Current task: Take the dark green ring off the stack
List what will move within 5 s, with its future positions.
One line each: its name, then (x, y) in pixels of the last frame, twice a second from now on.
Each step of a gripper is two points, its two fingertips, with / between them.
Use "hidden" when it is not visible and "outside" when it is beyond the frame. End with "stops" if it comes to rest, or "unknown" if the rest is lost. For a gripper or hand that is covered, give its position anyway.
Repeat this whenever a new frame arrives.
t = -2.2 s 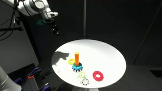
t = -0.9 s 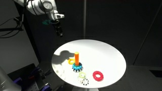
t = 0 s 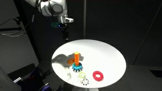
gripper: (67, 42)/(64, 40) (70, 46)/(67, 43) (70, 48)/(68, 45) (70, 49)/(68, 46) (72, 51)/(70, 48) (74, 55)/(72, 51) (74, 58)/(71, 53) (75, 62)/(73, 56) (76, 65)/(74, 59) (76, 67)/(74, 62) (77, 67)/(75, 62)

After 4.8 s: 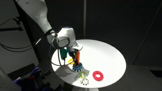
gripper: (77, 68)/(75, 62) (77, 67)/(75, 61) (76, 63)/(73, 58) (73, 64)/(70, 58) (72, 66)/(69, 61) (72, 68)/(69, 62) (74, 68)/(71, 62) (75, 68)/(72, 62) (76, 67)/(73, 62) (77, 67)/(74, 61) (78, 67)/(75, 61)

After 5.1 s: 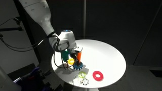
dark green ring: (78, 64) (80, 64) (82, 64) stops
orange peg with striped base: (78, 62) (81, 62) (82, 62) (82, 62) stops
blue ring: (78, 65) (81, 65) (82, 66) stops
gripper: (78, 67)/(75, 62) (79, 66)/(77, 63) (79, 65)/(78, 63) (79, 62)/(79, 62) (80, 63)/(78, 60) (81, 64)/(78, 59) (81, 65)/(78, 59) (82, 65)/(79, 60) (83, 65)/(79, 60) stops

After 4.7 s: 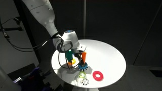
dark green ring: (83, 64) (83, 64) (83, 64) (84, 64) (85, 64) (85, 60) (85, 54) (82, 53) (77, 58) (76, 56) (76, 53)
orange peg with striped base: (84, 62) (84, 62) (84, 62) (84, 62) (85, 62) (85, 61) (86, 59) (86, 59) stops
blue ring: (83, 66) (83, 66) (83, 66) (84, 66) (84, 65) (85, 64) (85, 63) (86, 62) stops
gripper: (83, 66)/(80, 61) (84, 66)/(81, 60) (85, 66)/(81, 61) (85, 67)/(82, 62) (85, 66)/(83, 62) (86, 63)/(84, 59) (86, 56)/(84, 52) (85, 50)/(82, 47) (82, 48)/(80, 44) (78, 51)/(75, 47) (70, 54)/(68, 50)

